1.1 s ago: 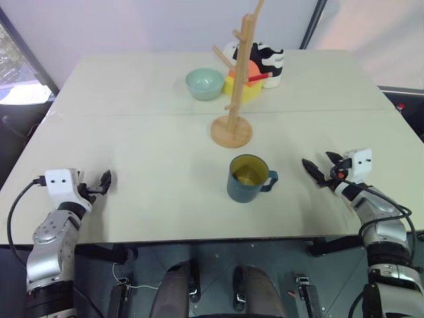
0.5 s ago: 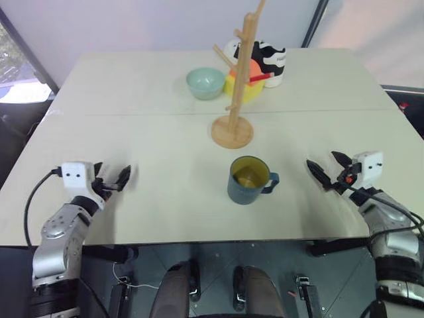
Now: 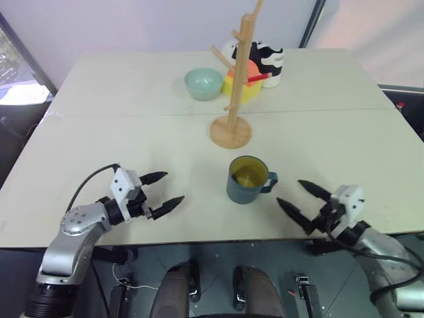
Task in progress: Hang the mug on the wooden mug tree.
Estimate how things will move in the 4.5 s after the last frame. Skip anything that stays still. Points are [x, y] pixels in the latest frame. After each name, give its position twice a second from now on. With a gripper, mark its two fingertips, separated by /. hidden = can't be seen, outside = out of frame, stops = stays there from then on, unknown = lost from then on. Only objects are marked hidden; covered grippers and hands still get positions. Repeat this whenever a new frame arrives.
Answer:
blue mug with yellow interior: [250, 180] [250, 180] [250, 180] [250, 183] [251, 139] [253, 109] [254, 98] [255, 91] [251, 97] [248, 102]
left gripper: [168, 173]/[185, 196] [186, 179]/[199, 209] [190, 182]/[203, 214] [187, 182]/[200, 213] [178, 167]/[194, 195] [176, 152]/[194, 180] [176, 146]/[194, 174] [173, 143]/[193, 169] [164, 139]/[185, 161] [154, 135]/[178, 153]
right gripper: [276, 197]/[297, 180] [267, 193]/[289, 177] [266, 186]/[284, 174] [267, 179]/[273, 172] [270, 127]/[271, 124] [271, 96]/[273, 93] [273, 85]/[275, 81] [281, 82]/[285, 77] [293, 92]/[304, 86] [306, 103]/[323, 94]

